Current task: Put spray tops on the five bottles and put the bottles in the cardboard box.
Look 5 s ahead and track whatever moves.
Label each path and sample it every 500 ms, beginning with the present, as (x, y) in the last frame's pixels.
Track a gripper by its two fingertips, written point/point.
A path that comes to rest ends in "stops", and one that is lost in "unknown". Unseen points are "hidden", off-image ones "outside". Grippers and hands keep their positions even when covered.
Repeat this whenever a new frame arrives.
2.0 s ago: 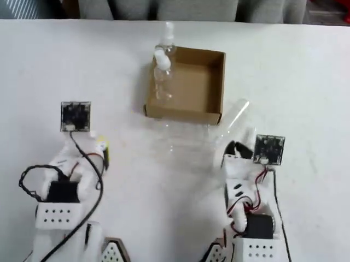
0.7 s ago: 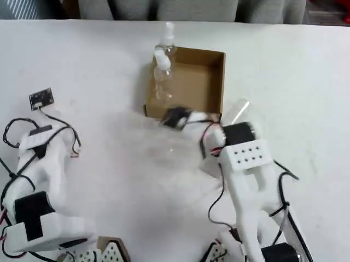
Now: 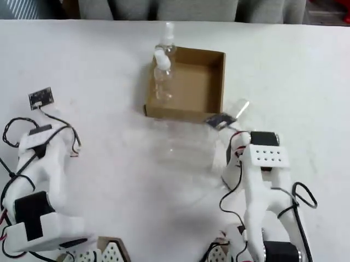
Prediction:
white spray top with tube: (218, 158) (218, 158) (219, 158) (217, 161) (215, 166) hidden hidden (126, 150) stops
left gripper: (57, 148)/(62, 147) (57, 148)/(62, 147) (57, 148)/(62, 147) (57, 148)/(62, 147) (53, 150)/(58, 149) (41, 155)/(46, 153) (33, 158)/(38, 156) stops
right gripper: (224, 168)/(239, 162) (219, 162)/(238, 158) (217, 159)/(232, 158) (221, 163)/(230, 161) (207, 164)/(213, 161) (160, 161)/(166, 156) (129, 151)/(135, 145) (132, 141)/(142, 132) (178, 152)/(191, 145) (206, 176)/(219, 168) (209, 183)/(220, 176)

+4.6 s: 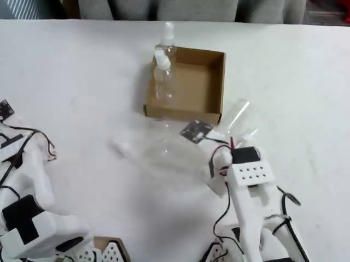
white spray top with tube: (210, 189) (209, 188) (207, 188) (207, 187) hidden (122, 181) (120, 185) stops
left gripper: (32, 158)/(37, 156) (32, 158)/(38, 155) (33, 157)/(38, 155) (33, 157)/(38, 155) (33, 157)/(38, 155) (30, 159)/(36, 157) (30, 159)/(35, 157) (37, 156)/(42, 154) (61, 152)/(68, 153) (85, 164)/(100, 171) (105, 174)/(126, 186)
right gripper: (210, 181)/(223, 172) (209, 184)/(219, 177) (207, 187)/(216, 181) (198, 191)/(202, 185) (178, 195)/(175, 189) (135, 180)/(132, 174) (135, 169)/(128, 156) (170, 139)/(171, 127) (234, 123)/(248, 117) (249, 147)/(263, 141) (262, 166)/(276, 161)

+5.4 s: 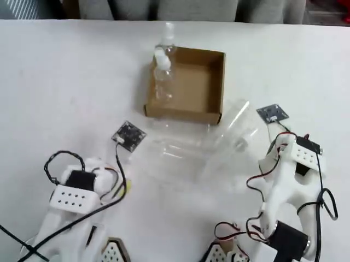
white spray top with tube: (120, 185) (120, 185) (118, 184) (110, 178) (99, 171) (94, 169) (94, 169) (88, 168) (73, 164) (59, 160) (56, 159)
white spray top with tube: (244, 140) (244, 140) (244, 140) (244, 140) (244, 140) (244, 140) (245, 140) (223, 144) (168, 153) (114, 162) (103, 166)
left gripper: (107, 175)/(129, 188) (108, 177)/(127, 191) (115, 181)/(124, 187) (108, 177)/(116, 182) (97, 172)/(104, 176) (92, 170)/(100, 174) (92, 170)/(100, 174) (86, 169)/(94, 171) (72, 165)/(80, 165) (58, 161)/(66, 159) (55, 160)/(63, 158)
right gripper: (262, 166)/(276, 161) (266, 160)/(281, 158) (266, 160)/(281, 158) (264, 151)/(280, 152) (254, 142)/(271, 146) (246, 139)/(263, 145) (243, 138)/(258, 144) (220, 141)/(233, 145) (168, 149)/(178, 148) (116, 156)/(123, 151) (146, 149)/(152, 141)

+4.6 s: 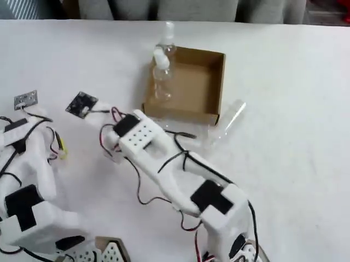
white spray top with tube: (103, 164) (103, 167) (103, 170) stops
clear plastic bottle: (227, 123) (227, 123) (227, 123) (227, 123) (227, 124) (227, 122) (227, 123) (227, 124) (226, 126) (228, 128) (255, 135)
right gripper: (106, 158)/(112, 152) (156, 147)/(162, 139) (206, 136)/(211, 125) (239, 130)/(241, 117) (244, 133)/(242, 115) (241, 130)/(239, 110) (242, 131)/(237, 111) (242, 131)/(234, 112) (239, 132)/(229, 114) (237, 133)/(227, 117) (261, 141)/(254, 124)

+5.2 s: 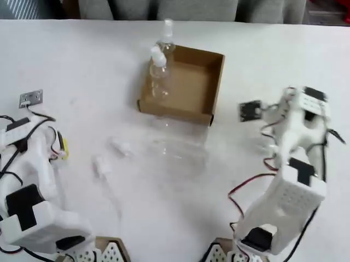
clear plastic bottle: (272, 139) (314, 151) (330, 156) (336, 159) (335, 159) (333, 159) (329, 160) (325, 162) (329, 164) (337, 170) (345, 177)
right gripper: (276, 146)/(272, 128) (316, 160)/(325, 144) (325, 168)/(342, 154) (325, 172)/(347, 160) (323, 166)/(345, 158) (320, 159)/(343, 155) (314, 158)/(339, 157) (308, 162)/(334, 162) (310, 163)/(335, 163) (323, 161)/(341, 166) (340, 159)/(349, 169)

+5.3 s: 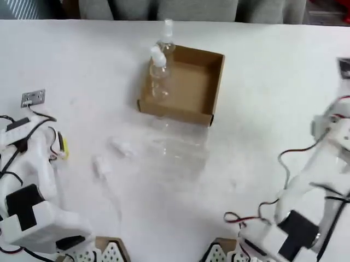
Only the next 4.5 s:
white spray top with tube: (57, 159) (57, 159) (57, 159) (52, 115) (77, 77) (125, 60) (173, 43) (176, 66) (171, 94) (170, 109)
clear plastic bottle: (332, 139) (281, 79) (237, 80) (197, 119) (179, 135) (177, 137) (174, 139) stops
left gripper: (57, 160)/(66, 158) (57, 160)/(66, 158) (57, 160)/(66, 158) (52, 114)/(63, 113) (75, 72)/(91, 73) (120, 51)/(141, 55) (165, 30)/(190, 37) (169, 55)/(192, 62) (165, 86)/(185, 94) (164, 103)/(182, 111)
right gripper: (316, 127)/(340, 133) (262, 73)/(290, 73) (221, 71)/(249, 70) (179, 112)/(204, 102) (161, 130)/(182, 117) (158, 133)/(179, 120) (155, 136)/(175, 123) stops

